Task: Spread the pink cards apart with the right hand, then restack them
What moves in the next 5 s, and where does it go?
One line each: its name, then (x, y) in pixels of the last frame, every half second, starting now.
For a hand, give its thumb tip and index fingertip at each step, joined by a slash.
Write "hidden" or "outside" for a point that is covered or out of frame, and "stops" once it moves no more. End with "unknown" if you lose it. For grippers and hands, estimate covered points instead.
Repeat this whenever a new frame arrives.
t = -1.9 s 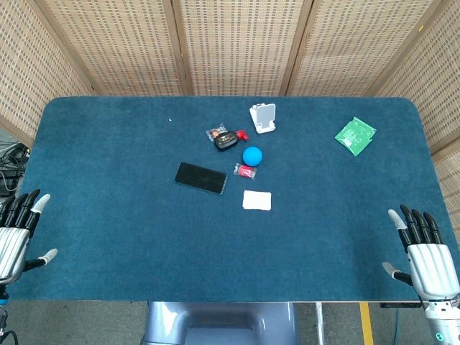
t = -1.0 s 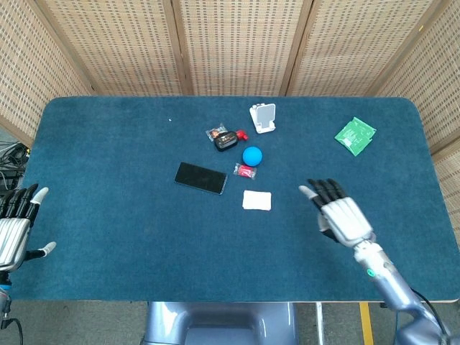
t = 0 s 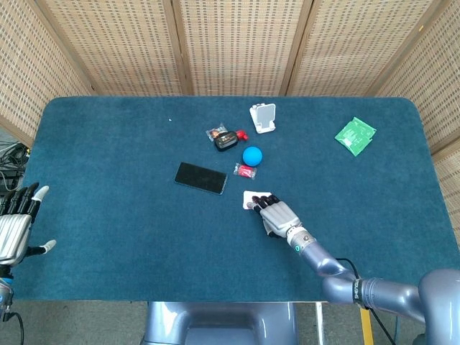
pink patterned card: (257, 201) (274, 210) (279, 224) (277, 234) stops
pink patterned card: (257, 201) (265, 205) (268, 207) (268, 207) (268, 207) (282, 206) (304, 203) stops
right robot hand: (268, 233)/(249, 205) (286, 243)/(265, 214) (295, 256)/(270, 228) (287, 241)/(263, 211) (278, 235)/(257, 207) (293, 238)/(270, 210) (313, 236)/(292, 207) (285, 213)/(274, 176) (271, 214)/(263, 183) (262, 214)/(256, 187) (259, 213)/(254, 188)

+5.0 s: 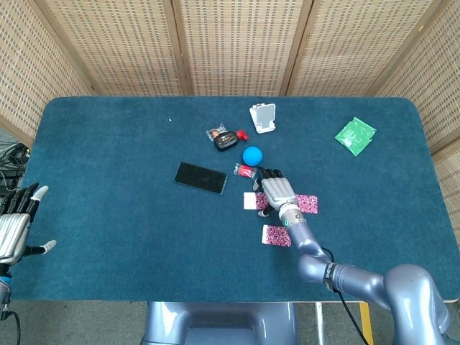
pink patterned card: (257, 201) (257, 202) (257, 200) (257, 204) (262, 220) (270, 229) (274, 234) (277, 233) (282, 238) (280, 240) (280, 241)
left robot hand: (55, 241)/(47, 187) (56, 242)/(48, 188) (56, 242)/(48, 188) (57, 243)/(50, 189) (60, 245)/(54, 190) stops
right robot hand: (259, 213)/(254, 188) (259, 213)/(255, 191) (257, 210)/(255, 190) (259, 214)/(256, 195) (264, 230)/(260, 210) (272, 240)/(269, 220) (274, 244)/(273, 223) (277, 244)/(277, 223) (283, 249)/(281, 226) (280, 251)/(280, 229) (279, 252)/(277, 227)

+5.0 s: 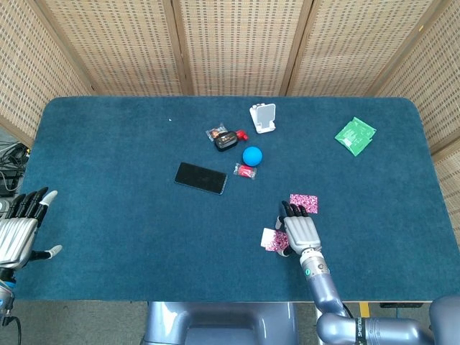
pink patterned card: (304, 203) (304, 203) (304, 203) (304, 204) (303, 205) (300, 206) (284, 222) (279, 238) stops
right robot hand: (279, 252)/(277, 227) (287, 231)/(286, 207) (302, 216)/(304, 192) (299, 215)/(301, 192) (299, 215)/(303, 196) (296, 216)/(300, 198) (280, 232)/(283, 213) (277, 248)/(278, 228) (275, 250)/(276, 230) stops

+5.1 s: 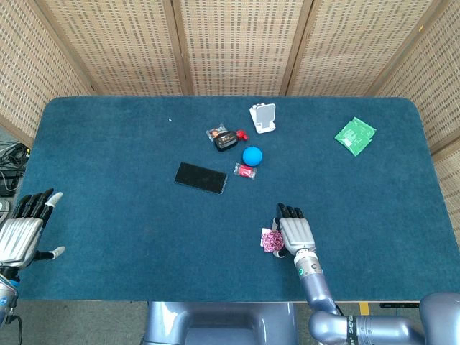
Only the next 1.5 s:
left robot hand: (64, 248)/(62, 193) (63, 248)/(61, 193) (63, 247)/(59, 193) (52, 243)/(43, 188)
right robot hand: (275, 253)/(273, 229) (272, 251)/(270, 219) (287, 225)/(282, 192) (357, 222)/(348, 175)

